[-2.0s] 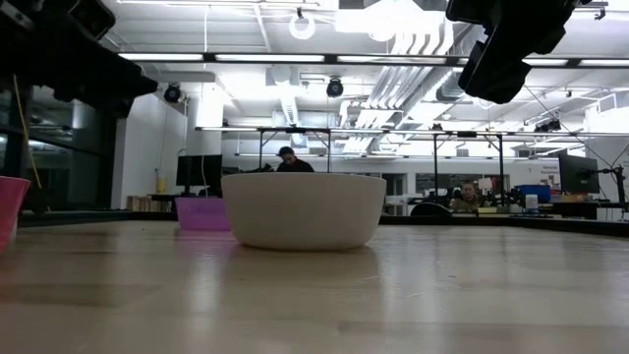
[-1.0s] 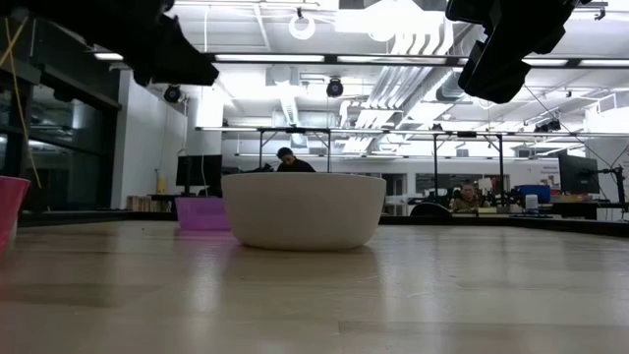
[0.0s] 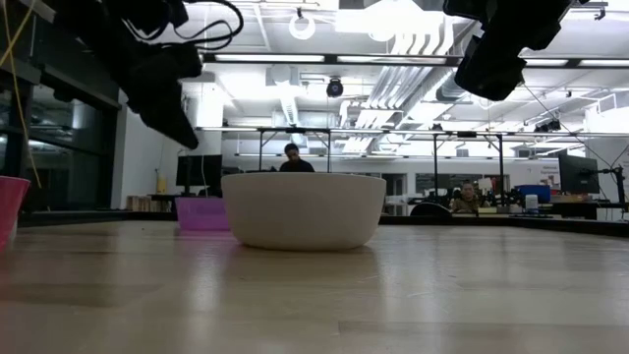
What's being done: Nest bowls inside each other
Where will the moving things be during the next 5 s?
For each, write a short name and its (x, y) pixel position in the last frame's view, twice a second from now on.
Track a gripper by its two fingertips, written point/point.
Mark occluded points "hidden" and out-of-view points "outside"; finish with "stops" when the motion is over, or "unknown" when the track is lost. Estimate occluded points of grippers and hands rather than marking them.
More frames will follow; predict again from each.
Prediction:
purple translucent bowl: (207, 213) (207, 213) (207, 213) (207, 213) (207, 213) (207, 213) (210, 210) (222, 194) (237, 162) (241, 132) (278, 131)
robot's left gripper: (198, 131)/(199, 128) (193, 133)/(185, 130) (199, 166)/(189, 164) (204, 172)/(196, 171) (206, 196)/(198, 196) (205, 195)/(204, 196) (207, 193)/(207, 193) (219, 172)/(219, 172) (226, 136)/(226, 136) (204, 89)/(204, 89) (232, 100)/(232, 100)
robot's right gripper: (467, 71)/(460, 84) (466, 70)/(459, 83) (464, 68)/(458, 81) (462, 66)/(456, 80) (462, 66)/(456, 80) (462, 66)/(456, 80) (462, 66)/(456, 80) (462, 66)/(456, 80) (462, 66)/(456, 80) (462, 66)/(456, 80) (457, 60)/(451, 74)

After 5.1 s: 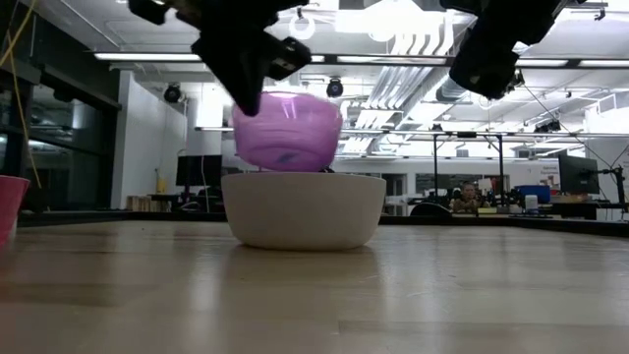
purple translucent bowl: (287, 132) (311, 148) (313, 156) (307, 180) (306, 186) (302, 189) (301, 191) (301, 193) (300, 200) stops
robot's left gripper: (249, 92)/(249, 92) (282, 111)/(282, 111) (290, 119)/(290, 119) (278, 143)/(278, 143) (282, 143)/(274, 142) (277, 141)/(268, 141) (277, 140)/(268, 140) (269, 139)/(260, 139) (277, 129)/(269, 130) (246, 83)/(237, 83) (148, 88)/(134, 87)
robot's right gripper: (457, 59)/(451, 73) (452, 53)/(447, 67) (449, 47)/(443, 63) (447, 45)/(441, 60) (447, 45)/(441, 60) (447, 45)/(441, 60) (447, 45)/(441, 60) (447, 45)/(441, 60) (446, 43)/(440, 59) (445, 41)/(439, 57) (443, 39)/(437, 55)

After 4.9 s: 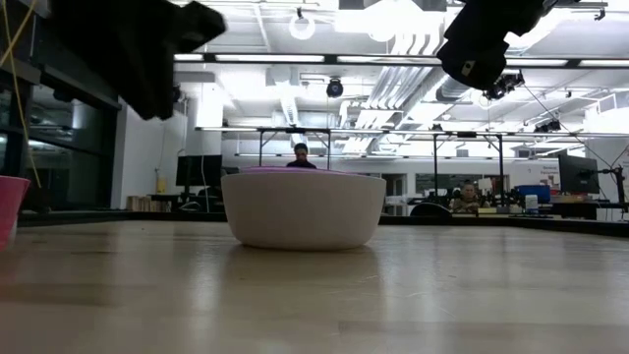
robot's left gripper: (170, 91)/(157, 90) (67, 87)/(46, 83) (6, 109)/outside (1, 130)/outside outside outside outside outside outside outside outside

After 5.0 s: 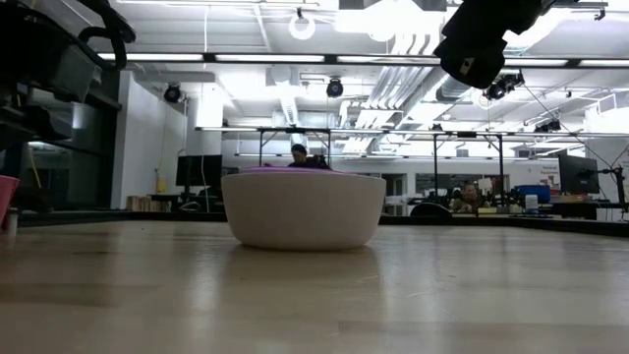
pink translucent bowl: (0, 211) (0, 211) (0, 211) (0, 210) (31, 153) (135, 103) (191, 91) (233, 99) (278, 114) (293, 127) (297, 145)
robot's left gripper: outside outside outside outside (56, 149)/(56, 149) (173, 98)/(173, 98) (217, 108)/(217, 108) (245, 102)/(245, 102) (279, 111)/(279, 111) (284, 125)/(284, 125) (287, 141)/(287, 141)

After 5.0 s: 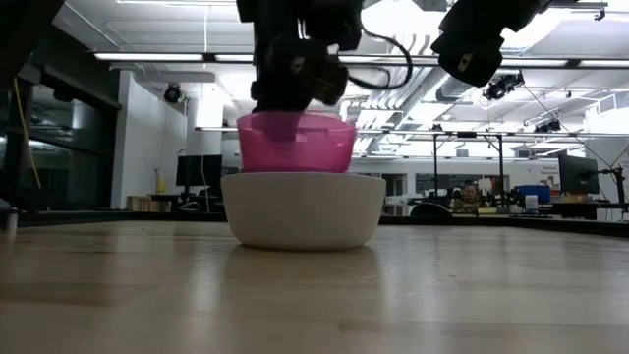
pink translucent bowl: (297, 145) (300, 154) (301, 177) (302, 185) stops
robot's left gripper: (287, 141)/(287, 141) (291, 152)/(291, 152) (295, 161)/(296, 160) (298, 163)/(299, 162) (300, 148)/(301, 146) (288, 104)/(288, 103) (238, 79)/(237, 78) (184, 85)/(183, 83) (179, 59)/(177, 56) (160, 43)/(158, 41) (123, 72)/(120, 71)
robot's right gripper: (437, 30)/(432, 46) (437, 29)/(431, 45) (436, 28)/(431, 45) (436, 28)/(431, 45) (436, 28)/(431, 44) (432, 22)/(427, 39) (430, 18)/(425, 35) (429, 16)/(423, 33) (429, 16)/(423, 33) outside/(427, 17) outside

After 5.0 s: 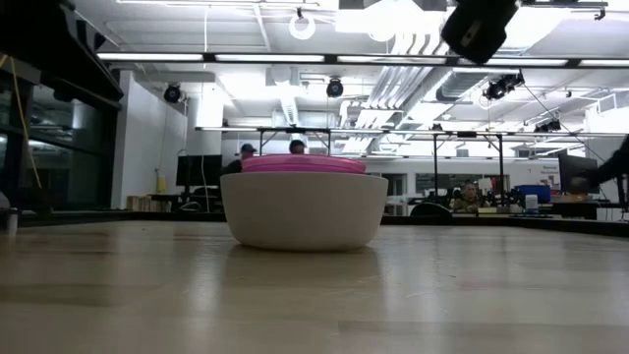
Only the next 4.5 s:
robot's left gripper: (123, 72)/(120, 71) (111, 57)/(106, 55) (92, 66)/(86, 64) (42, 72)/(32, 69) (7, 66)/outside outside outside outside stops

